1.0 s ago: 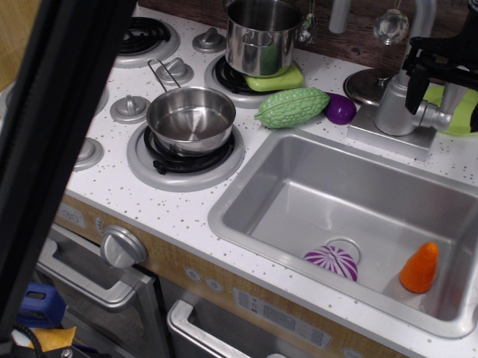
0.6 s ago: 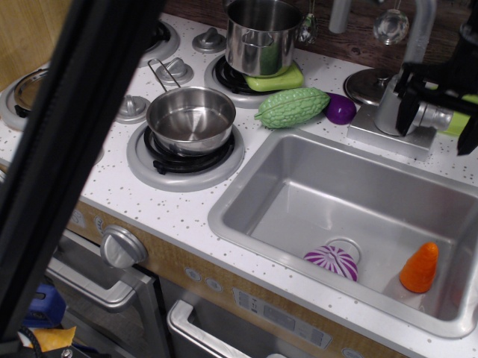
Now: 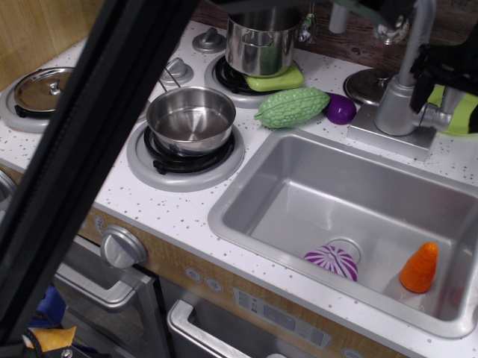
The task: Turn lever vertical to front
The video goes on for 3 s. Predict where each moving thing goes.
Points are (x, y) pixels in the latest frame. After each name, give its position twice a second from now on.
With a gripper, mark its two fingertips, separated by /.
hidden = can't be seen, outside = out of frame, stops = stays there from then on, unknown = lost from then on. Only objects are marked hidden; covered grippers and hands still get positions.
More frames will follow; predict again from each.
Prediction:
gray faucet lever: (446, 104) (446, 104) (446, 104) (446, 104) (443, 112) (440, 117) (438, 121)
black robot gripper: (415, 113)/(471, 132) (423, 101)/(475, 119) (432, 89)/(477, 105) (437, 91)/(468, 103) (429, 113)/(459, 120) (426, 124)/(456, 129) (425, 132)/(456, 136)

